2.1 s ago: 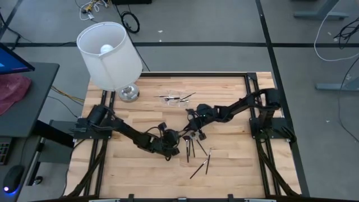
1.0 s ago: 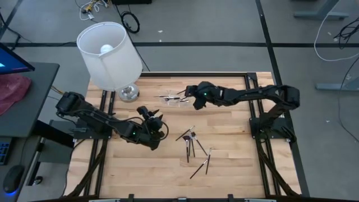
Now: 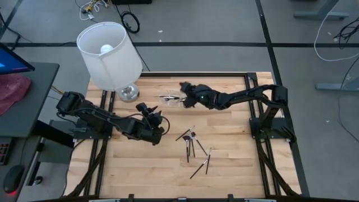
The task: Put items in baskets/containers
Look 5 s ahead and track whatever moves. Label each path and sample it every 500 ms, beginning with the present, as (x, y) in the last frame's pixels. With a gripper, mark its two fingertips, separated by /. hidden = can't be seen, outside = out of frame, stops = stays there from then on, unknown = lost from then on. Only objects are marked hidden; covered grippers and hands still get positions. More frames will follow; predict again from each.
robot's left gripper: (158, 106)/(161, 111) (164, 114)/(167, 119) (175, 125)/(177, 130) (186, 131)/(188, 135) (184, 132)/(186, 136) (182, 132)/(184, 136) (179, 132)/(181, 136) (179, 131)/(181, 134) (179, 130)/(181, 134) (180, 133)/(180, 133) (180, 133)/(180, 134)
robot's right gripper: (182, 84)/(180, 83) (194, 96)/(194, 93) (199, 116)/(199, 113) (195, 115)/(195, 112) (191, 126)/(190, 122) (192, 128)/(190, 125) (192, 128)/(190, 125) (192, 128)/(190, 125) (192, 128)/(191, 125) (192, 126)/(191, 123) (191, 128)/(189, 122)

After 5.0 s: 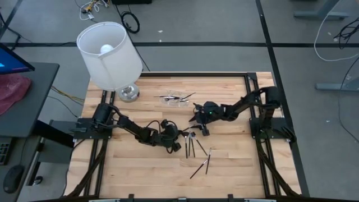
thin black makeup brush: (188, 128) (187, 129) (187, 129) (187, 129) (187, 129) (187, 129) (187, 129) (187, 130) (187, 128) (183, 114) (182, 94)
robot's left gripper: (180, 133)/(180, 134) (181, 133)/(181, 134) (181, 133)/(181, 133) (181, 132)/(181, 133) (181, 132)/(181, 133) (181, 132)/(182, 133) (182, 132)/(182, 133) (181, 132)/(182, 133) (181, 131)/(182, 133) (173, 117)/(176, 121) (164, 109)/(167, 114)
robot's right gripper: (191, 128)/(189, 122) (191, 128)/(190, 125) (191, 128)/(190, 126) (190, 130)/(189, 127) (189, 130)/(188, 127) (189, 129)/(189, 128) (189, 130)/(188, 127) (189, 130)/(189, 129) (189, 129)/(189, 129) (191, 111)/(191, 111) (189, 82)/(189, 82)

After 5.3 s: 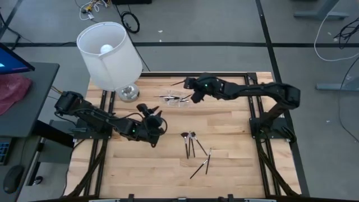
thin black makeup brush: (181, 82) (174, 90) (174, 93) (174, 97) stops
robot's left gripper: (159, 106)/(162, 110) (154, 101)/(157, 104) (152, 101)/(156, 105) (152, 101)/(156, 105) (152, 101)/(155, 105) (157, 111)/(160, 115) (178, 127)/(179, 132) (185, 139)/(186, 143) (185, 135)/(187, 139) stops
robot's right gripper: (185, 81)/(185, 81) (178, 88)/(178, 88) (177, 90)/(177, 90) (176, 88)/(174, 87) (181, 81)/(180, 78) (198, 86)/(198, 83) (203, 110)/(203, 107) (214, 145)/(212, 142) (215, 155)/(211, 151) (211, 157)/(207, 153) (211, 156)/(210, 156)

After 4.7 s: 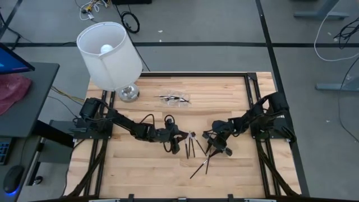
thin black makeup brush: (209, 161) (206, 160) (200, 150) (194, 141) (192, 136) (191, 135) (190, 133) (183, 124) (178, 118) (178, 115) (181, 118)
thin black makeup brush: (199, 169) (195, 168) (190, 166) (186, 165) (190, 171) (194, 176) (197, 182) (200, 188) (201, 192) stops
robot's left gripper: (185, 133)/(187, 138) (186, 133)/(187, 138) (192, 137)/(193, 140) (192, 133)/(194, 137) (190, 132)/(192, 136) (193, 133)/(194, 136) (193, 133)/(194, 135) (190, 128)/(190, 129) (167, 110)/(168, 110) (179, 115)/(180, 116) (186, 117)/(186, 118)
robot's right gripper: (211, 158)/(207, 155) (210, 156)/(210, 156) (206, 149)/(206, 149) (199, 135)/(199, 135) (197, 134)/(197, 134) (196, 134)/(196, 134) (195, 133)/(195, 133) (195, 122)/(194, 119) (201, 112)/(202, 109) (198, 114)/(197, 111) (190, 119)/(188, 112)

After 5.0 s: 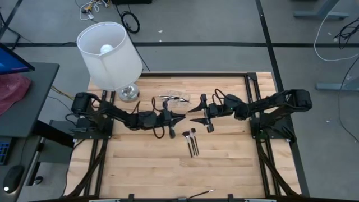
thin black makeup brush: (181, 118) (181, 119) (183, 120) (185, 120) (186, 120) (177, 113) (179, 94) (168, 94) stops
robot's left gripper: (186, 117)/(186, 118) (185, 118)/(185, 119) (192, 119)/(192, 120) (191, 120)/(192, 120) (191, 118)/(191, 118) (180, 107)/(180, 108) (181, 91)/(182, 92) (170, 89)/(170, 90) (169, 88)/(169, 88) stops
robot's right gripper: (190, 119)/(188, 112) (191, 119)/(190, 112) (192, 124)/(189, 116) (191, 120)/(190, 118) (190, 120)/(189, 115) (204, 107)/(205, 97) (208, 109)/(209, 100) stops

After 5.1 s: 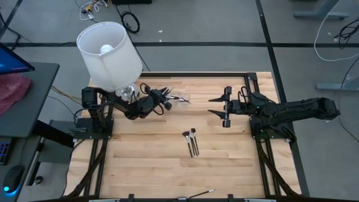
thin black makeup brush: (201, 194) (201, 194) (201, 194) (201, 194) (201, 194) (201, 194) (201, 194) (201, 193) (200, 192) (196, 168) (192, 160)
robot's left gripper: (167, 88)/(169, 89) (170, 90)/(173, 93) (173, 104)/(175, 108) (173, 108)/(175, 112) (173, 107)/(175, 111) (175, 111)/(176, 115) (179, 118)/(181, 122) (181, 124)/(182, 128) (183, 135)/(184, 139) (198, 151)/(199, 155) (195, 153)/(196, 156)
robot's right gripper: (208, 109)/(209, 101) (208, 110)/(208, 101) (214, 144)/(209, 137) (208, 155)/(202, 148) (209, 160)/(203, 153) (210, 177)/(206, 169) (210, 193)/(205, 186) (210, 193)/(206, 186) (206, 185)/(206, 184) (200, 165)/(200, 165) (199, 159)/(198, 159)

